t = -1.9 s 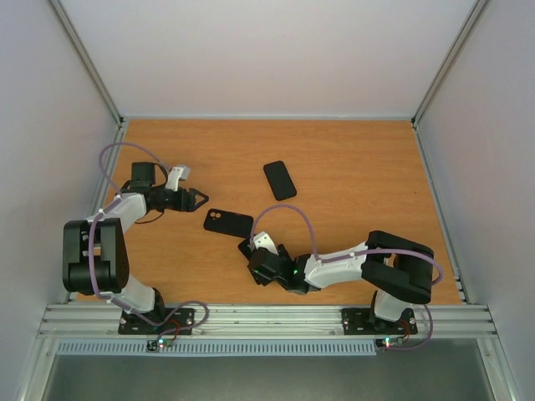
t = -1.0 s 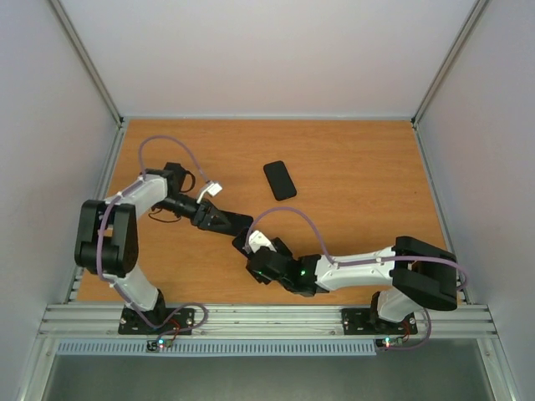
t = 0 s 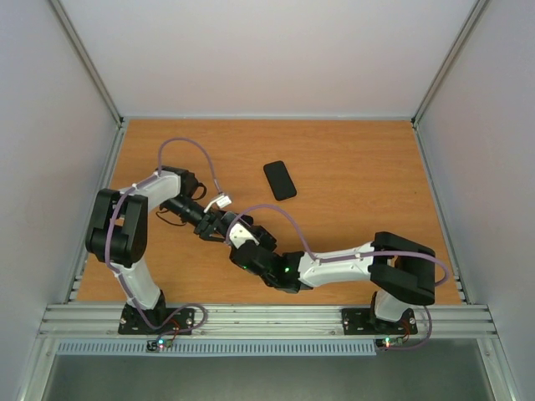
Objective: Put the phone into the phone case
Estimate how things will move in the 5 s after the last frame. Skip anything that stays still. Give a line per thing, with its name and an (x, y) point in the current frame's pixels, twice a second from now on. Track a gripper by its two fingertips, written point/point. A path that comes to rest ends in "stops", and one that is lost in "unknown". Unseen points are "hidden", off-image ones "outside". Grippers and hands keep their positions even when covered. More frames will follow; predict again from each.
phone with purple edges: (241, 233) (241, 234) (241, 235) (241, 236) (241, 236) (241, 235) (241, 234) (238, 227) (235, 223) stops
robot's left gripper: (234, 233)/(233, 241) (232, 237)/(231, 238) (233, 238)/(233, 239) (232, 237)/(232, 238) (232, 238)/(232, 239) (232, 237)/(232, 238) (232, 235)/(232, 237) (228, 227)/(228, 228) (226, 223)/(226, 224) stops
robot's right gripper: (231, 240)/(251, 225) (228, 241)/(247, 226) (240, 235)/(268, 219) (268, 241)/(289, 234) (264, 240)/(274, 236) (253, 243)/(262, 238) (245, 236)/(252, 230) (243, 230)/(248, 223) (240, 230)/(244, 223) (238, 222)/(241, 215) (237, 221)/(238, 220)

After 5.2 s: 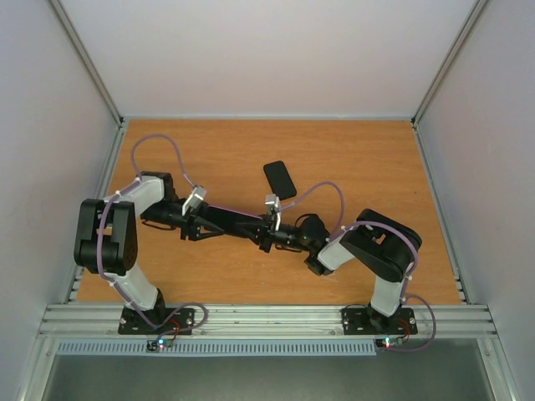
phone with purple edges: (235, 222) (240, 220) (248, 211) (255, 204) (241, 210) (240, 216) stops
robot's left gripper: (227, 220)/(224, 230) (227, 219)/(223, 233) (217, 212)/(228, 236) (193, 191)/(213, 205) (195, 191)/(213, 203) (197, 192)/(216, 204) (201, 196)/(219, 207) (211, 200)/(222, 206) (201, 211)/(209, 217) (204, 219)/(210, 222) (205, 220)/(211, 223)
robot's right gripper: (239, 220)/(239, 219) (245, 216)/(245, 215) (256, 203)/(257, 202) (251, 197)/(252, 197) (237, 204)/(238, 205) (235, 211)/(236, 211) stops

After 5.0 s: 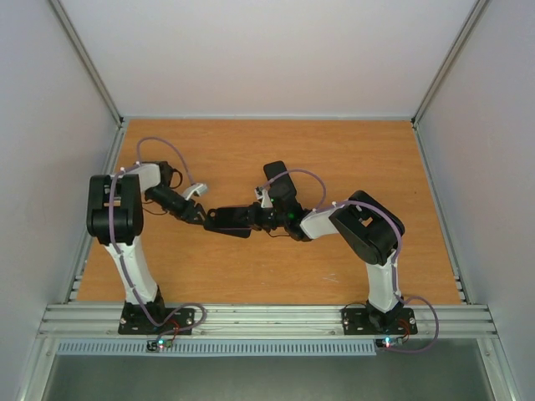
black phone case: (228, 223) (234, 220) (237, 219) (238, 219) (239, 220) (239, 220) (237, 218) (236, 217) (237, 218) (240, 219) (249, 219)
robot's left gripper: (204, 221)/(210, 224) (212, 223)/(218, 226) (213, 224)/(218, 228) (215, 225)/(220, 229) (216, 225)/(222, 228) (217, 224)/(222, 228) (216, 224)/(221, 227) (215, 225)/(220, 227) (215, 225)/(220, 227) (216, 224)/(221, 227) (221, 223)/(225, 226)
robot's right gripper: (234, 213)/(235, 214) (233, 214)/(233, 215) (232, 214)/(233, 215) (235, 212)/(236, 213) (236, 212)/(237, 212) (235, 212)/(236, 213) (233, 211)/(234, 212) (231, 211)/(232, 212) (228, 213)/(238, 216) (231, 215)/(243, 217) (247, 211)/(259, 213)

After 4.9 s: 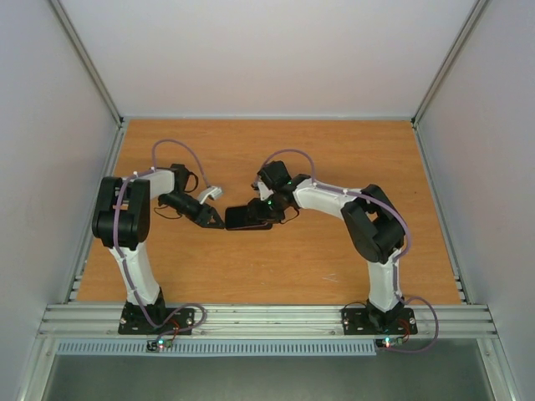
robot's right gripper: (243, 214)/(256, 216) (257, 209)/(270, 210) (264, 211)/(276, 212) (265, 209)/(271, 210) (266, 210)/(272, 211) (269, 213)/(270, 213) stops

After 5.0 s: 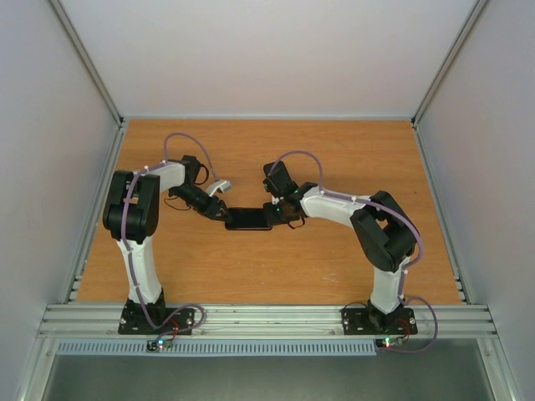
phone with purple edges: (248, 219) (248, 219) (247, 219) (245, 218) (245, 218) (245, 220) (247, 218) (252, 215) (239, 224) (224, 233) (223, 234)
black phone case: (248, 219) (248, 219) (247, 219) (245, 218) (245, 218) (245, 220) (247, 218) (252, 215) (239, 224) (224, 233) (223, 234)
robot's left gripper: (228, 217)/(233, 220) (228, 218)/(233, 220) (226, 217)/(231, 220) (217, 199)/(224, 203) (224, 177)/(230, 182) (223, 190)/(230, 195) (213, 183)/(222, 188) (211, 183)/(220, 188) (212, 182)/(221, 187) stops
robot's right gripper: (267, 215)/(268, 215) (267, 214)/(267, 214) (265, 213)/(267, 213) (259, 216)/(266, 216) (256, 218)/(283, 214) (231, 227)/(257, 213) (230, 218)/(254, 203) (237, 204)/(262, 194) (245, 197)/(255, 194) (230, 200)/(251, 195) (232, 215)/(261, 207)

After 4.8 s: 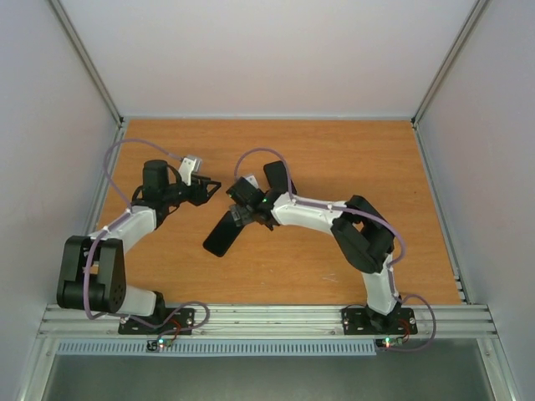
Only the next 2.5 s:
robot's right gripper: (234, 205)/(262, 198) (243, 230)/(265, 224) (232, 233)/(256, 226) (227, 220)/(253, 214) (239, 229)/(267, 221) (259, 239)/(285, 234)

